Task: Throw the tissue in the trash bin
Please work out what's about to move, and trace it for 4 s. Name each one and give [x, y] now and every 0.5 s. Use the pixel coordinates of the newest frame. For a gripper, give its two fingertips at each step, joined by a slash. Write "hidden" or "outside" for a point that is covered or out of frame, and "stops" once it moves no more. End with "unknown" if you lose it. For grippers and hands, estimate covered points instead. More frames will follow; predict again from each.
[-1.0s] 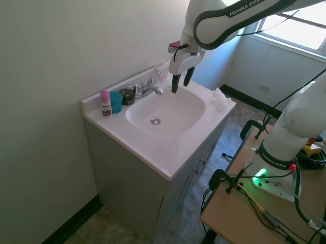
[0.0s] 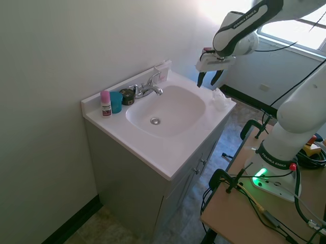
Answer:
crumpled white tissue: [221, 100] [222, 101] [221, 101] [220, 101] [219, 99] [214, 93] [209, 86] [205, 82] [204, 84]
robot gripper with black fingers: [199, 87]/[212, 85] [205, 97]/[218, 95] [207, 101]/[218, 99] [208, 100]/[216, 98] [210, 96]/[215, 96] [207, 88]/[211, 88] [204, 80]/[208, 80] [202, 75]/[205, 75] [201, 77]/[204, 77]

